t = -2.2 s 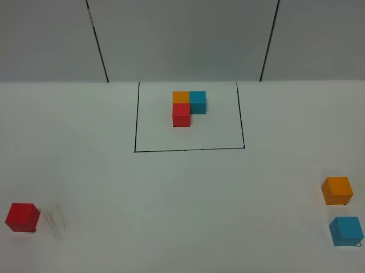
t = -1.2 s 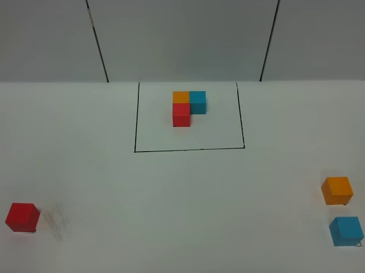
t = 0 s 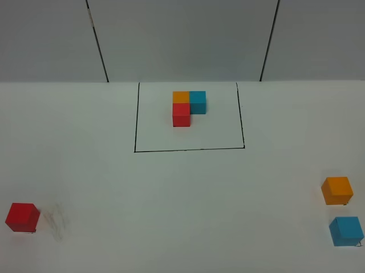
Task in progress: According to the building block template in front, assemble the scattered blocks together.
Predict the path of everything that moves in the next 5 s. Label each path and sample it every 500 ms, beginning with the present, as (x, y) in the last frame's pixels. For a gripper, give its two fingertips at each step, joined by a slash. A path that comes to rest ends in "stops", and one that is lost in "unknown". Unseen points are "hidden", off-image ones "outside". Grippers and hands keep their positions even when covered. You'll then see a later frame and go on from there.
black robot gripper: outside outside outside outside outside outside (5, 200)/(0, 199) (17, 208)/(0, 207) (24, 213)/(0, 212) (31, 216)/(0, 215) (36, 218)/(2, 218)

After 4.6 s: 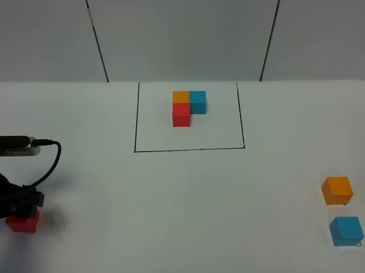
red cube: (23, 217) (23, 217) (23, 217) (23, 217) (23, 217) (23, 217) (22, 217) (21, 218) (13, 213) (18, 203) (52, 189)
black robot gripper: (33, 217)/(0, 216) (38, 219)/(3, 219) (41, 220)/(5, 219) (42, 222)/(5, 221) (42, 222)/(6, 222) (38, 222)/(8, 222) (35, 222)/(9, 222) (33, 222)/(9, 222) (25, 218)/(4, 216) (28, 209)/(12, 206) (58, 197)/(47, 188)

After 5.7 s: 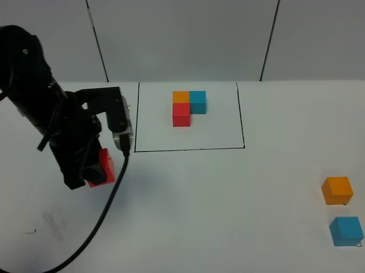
red cube: (100, 168) (128, 177) (156, 187) (169, 190) (174, 194) (174, 197) (177, 198) stops
black robot gripper: (102, 180)/(96, 162) (130, 190)/(127, 171) (159, 200)/(157, 180) (172, 203)/(172, 183) (177, 207)/(177, 187) (177, 210)/(176, 190) (179, 210)/(179, 191) (179, 213)/(179, 194) (180, 213)/(179, 194) (181, 215)/(180, 192) (182, 221)/(181, 186)

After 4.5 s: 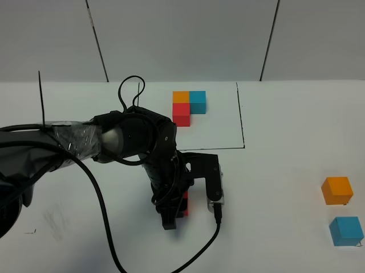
black robot gripper: (181, 215)/(180, 192) (182, 221)/(181, 186) (181, 215)/(180, 181) (174, 201)/(173, 167) (152, 173)/(146, 141) (112, 153)/(98, 124) (84, 118)/(67, 94) outside outside outside outside

